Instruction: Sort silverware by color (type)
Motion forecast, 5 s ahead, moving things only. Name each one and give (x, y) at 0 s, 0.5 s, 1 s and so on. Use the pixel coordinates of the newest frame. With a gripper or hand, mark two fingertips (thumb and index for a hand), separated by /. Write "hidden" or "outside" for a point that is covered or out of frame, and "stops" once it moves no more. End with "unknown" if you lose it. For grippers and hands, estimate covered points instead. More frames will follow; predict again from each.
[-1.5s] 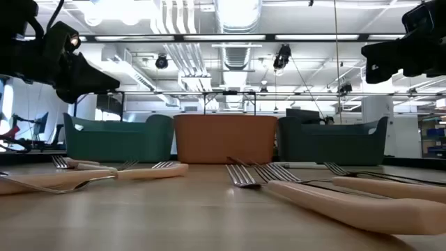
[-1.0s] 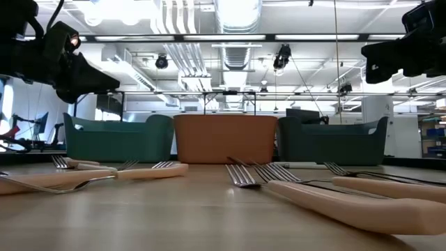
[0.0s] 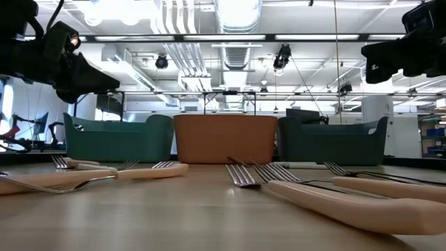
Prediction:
robot's left gripper: (119, 85)/(119, 85) (119, 85)/(119, 85) (119, 85)/(119, 85) (119, 85)/(119, 85) (117, 29)/(117, 29) (110, 9)/(110, 9) (130, 9)/(130, 9) (133, 28)/(133, 28) (135, 35)/(135, 35) stops
robot's right gripper: (360, 64)/(360, 65) (360, 65)/(360, 65) (360, 63)/(360, 63) (353, 38)/(352, 38) (327, 45)/(327, 45) (298, 38)/(298, 38) (268, 33)/(268, 33) (252, 47)/(252, 47) (235, 66)/(235, 66) (258, 90)/(258, 90) (369, 117)/(369, 117)

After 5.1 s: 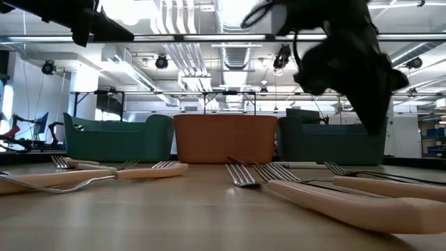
black metal fork: (373, 174) (373, 174) (373, 174) (373, 174) (355, 157) (317, 128) (220, 63) (195, 54) (211, 97) hidden hidden
robot's right gripper: (378, 132)/(378, 132) (382, 162)/(383, 162) (357, 160)/(369, 162) (358, 179)/(365, 179) (363, 182)/(363, 182) (296, 120)/(296, 120) (207, 58)/(207, 58) (186, 36)/(186, 36) (212, 98)/(212, 98) (218, 128)/(218, 128) (219, 133)/(219, 133)

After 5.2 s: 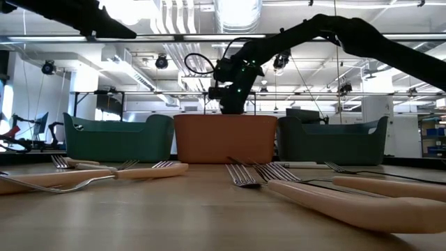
robot's left gripper: (135, 36)/(135, 36) (136, 34)/(136, 34) (136, 34)/(136, 34) (136, 34)/(136, 34) (136, 34)/(136, 34) (136, 34)/(136, 34) (136, 34)/(136, 34) (136, 28)/(136, 28) (134, 19)/(134, 19) (127, 23)/(127, 23) (122, 26)/(122, 26)
robot's right gripper: (221, 134)/(221, 134) (223, 135)/(223, 135) (212, 129)/(212, 129) (218, 139)/(218, 139) (219, 141)/(219, 141) (221, 142)/(221, 142) (220, 142)/(220, 142) (219, 140)/(219, 140) (219, 139)/(219, 139) (224, 141)/(224, 141) (224, 142)/(224, 142)

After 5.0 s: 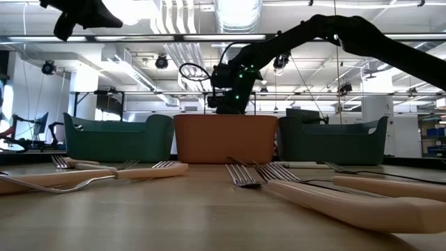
robot's left gripper: (122, 26)/(122, 26) (120, 31)/(120, 31) (121, 30)/(121, 30) (121, 31)/(121, 31) (121, 31)/(121, 31) (132, 40)/(132, 40) (138, 66)/(138, 66) (125, 94)/(125, 94) (127, 95)/(127, 95) (122, 97)/(122, 97) (116, 101)/(116, 101)
robot's right gripper: (224, 142)/(224, 142) (226, 143)/(226, 143) (225, 144)/(225, 144) (223, 143)/(223, 143) (217, 121)/(217, 121) (214, 51)/(215, 51) outside outside (262, 17)/(262, 17) (272, 25)/(272, 25) (288, 21)/(288, 21)

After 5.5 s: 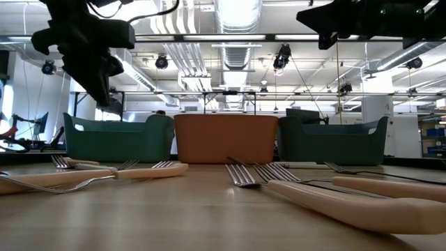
fork with peach handle: (100, 165) (100, 165) (100, 165) (100, 165) (100, 165) (100, 165) (100, 165) (106, 152) (111, 140) (140, 81) (137, 89)
fork with grey handle: (84, 166) (84, 166) (84, 166) (84, 166) (84, 166) (84, 166) (84, 166) (79, 166) (74, 167) stops
robot's left gripper: (106, 106)/(106, 106) (98, 124)/(98, 124) (97, 131)/(95, 131) (106, 136)/(95, 137) (102, 155)/(92, 157) (105, 160)/(94, 164) (104, 165)/(94, 168) (105, 166)/(104, 166) (119, 138)/(118, 138) (144, 81)/(144, 81) (140, 89)/(140, 89)

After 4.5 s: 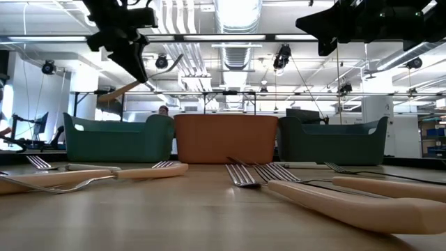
fork with peach handle: (140, 81) (137, 89) (133, 105) (119, 111) (115, 120) (113, 125) (115, 128) hidden hidden hidden hidden
hand on the left: outside outside outside outside outside outside outside (63, 111)/(67, 114) (52, 101)/(57, 105) (42, 94)/(48, 99) (53, 88)/(58, 93)
hand on the right: outside outside outside outside outside outside outside (76, 112)/(70, 114) (67, 102)/(59, 106) (60, 95)/(50, 100) (71, 90)/(61, 94)
robot's left gripper: (144, 81)/(144, 81) (140, 89)/(140, 89) (137, 104)/(137, 105) (122, 111)/(122, 112) (118, 121)/(118, 122) (120, 126)/(119, 126) (120, 126)/(120, 127) (122, 138)/(122, 138) (122, 145)/(122, 145) (125, 147)/(125, 147) (126, 147)/(126, 148)

